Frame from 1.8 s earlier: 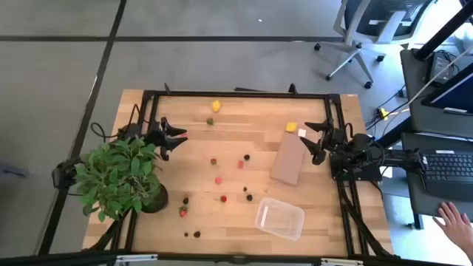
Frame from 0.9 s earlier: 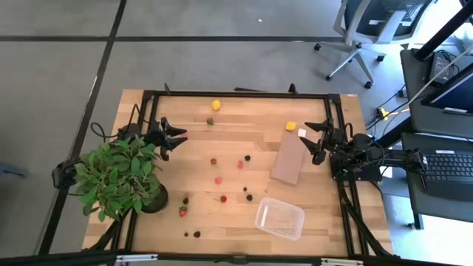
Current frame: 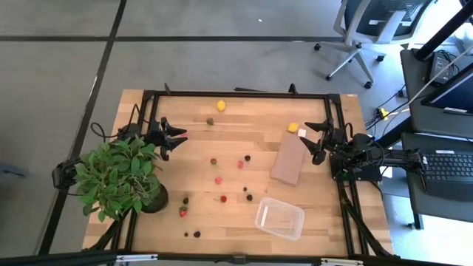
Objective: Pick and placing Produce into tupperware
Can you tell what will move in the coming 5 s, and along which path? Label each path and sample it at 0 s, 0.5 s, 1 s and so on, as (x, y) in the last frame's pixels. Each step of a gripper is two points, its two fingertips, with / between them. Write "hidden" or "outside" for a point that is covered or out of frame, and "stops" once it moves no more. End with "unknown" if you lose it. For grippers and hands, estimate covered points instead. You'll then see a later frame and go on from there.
robot's left gripper: (187, 132)/(188, 138) (187, 132)/(188, 138) (187, 132)/(188, 138) (187, 132)/(188, 138) (184, 122)/(186, 128) stops
robot's right gripper: (300, 137)/(305, 123) (300, 137)/(305, 123) (301, 136)/(304, 124) (300, 135)/(303, 124) (302, 136)/(306, 121) (301, 129)/(307, 113) (298, 115)/(309, 101) (295, 118)/(300, 101) (295, 130)/(295, 115) (294, 132)/(294, 117) (295, 131)/(299, 119)

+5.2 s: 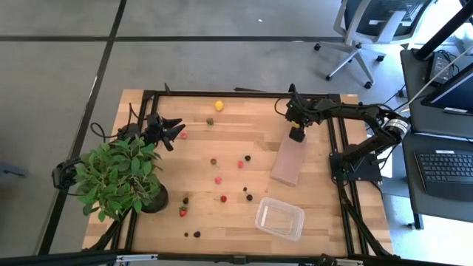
yellow lemon: (295, 124) (297, 123) (296, 123) (283, 110) (277, 103) (273, 109) (262, 109) (251, 105) (243, 100) stops
robot's right gripper: (294, 131)/(300, 119) (299, 129)/(306, 120) (298, 135)/(305, 128) (295, 126)/(302, 118) (287, 120)/(294, 113) (280, 110)/(287, 102) (270, 106)/(277, 98) (257, 105)/(265, 98) (247, 103)/(254, 94) stops

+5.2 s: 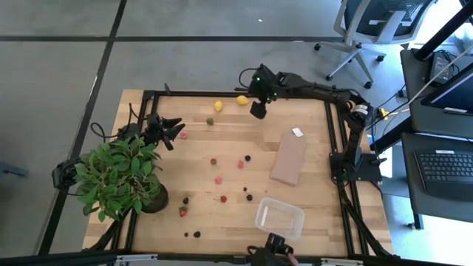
yellow lemon: (242, 100) (242, 100) (241, 100) (241, 100) hidden hidden hidden (224, 104) stops
robot's right gripper: (253, 107)/(257, 97) (249, 86)/(254, 75) (234, 84)/(242, 76) (233, 95)/(242, 88) (233, 101)/(240, 94) (235, 102)/(243, 96) (233, 103)/(242, 98) (232, 103)/(241, 98) (226, 104)/(235, 98) (226, 107)/(237, 99) (238, 118)/(247, 107)

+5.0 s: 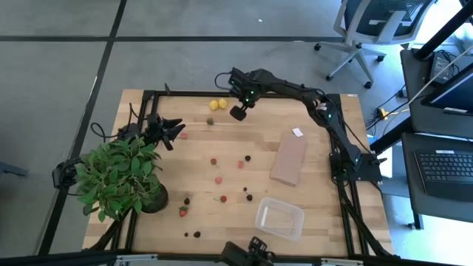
robot's right gripper: (238, 118)/(247, 107) (247, 112)/(256, 99) (268, 113)/(278, 100) (278, 133)/(285, 120) (272, 134)/(279, 122) (259, 125)/(267, 114) (253, 151)/(256, 135) (246, 166)/(246, 150) (247, 163)/(247, 153) (247, 160)/(247, 155) (247, 157)/(248, 153)

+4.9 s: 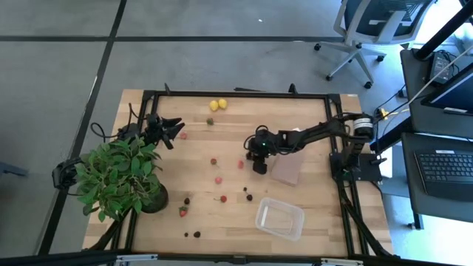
dark blackberry: (248, 157) hidden hidden hidden hidden hidden hidden (282, 222) stops
robot's right gripper: (247, 160)/(248, 155) (264, 178)/(264, 173) (282, 214)/(281, 208) (287, 221)/(286, 215) (287, 222)/(286, 216) (284, 225)/(283, 219) (284, 233)/(281, 219) (274, 218)/(268, 202) (247, 173)/(247, 158) (241, 174)/(239, 162) (240, 170)/(239, 159)

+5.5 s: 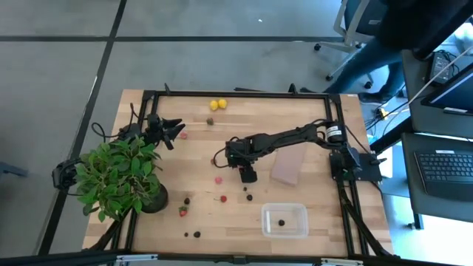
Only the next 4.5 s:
robot's left gripper: (182, 120)/(185, 125) (182, 120)/(185, 125) (182, 120)/(185, 125) (182, 120)/(185, 125) (182, 120)/(185, 125) (182, 120)/(185, 124) (187, 134)/(187, 141) (194, 137)/(194, 144) (201, 137)/(201, 144) (203, 138)/(203, 145)
robot's right gripper: (241, 170)/(240, 161) (249, 170)/(248, 167) (266, 183)/(266, 178) (284, 214)/(282, 209) (287, 224)/(286, 218) (290, 229)/(288, 222) (280, 223)/(279, 217) (277, 220)/(276, 212) (280, 222)/(279, 209) (262, 188)/(264, 174)

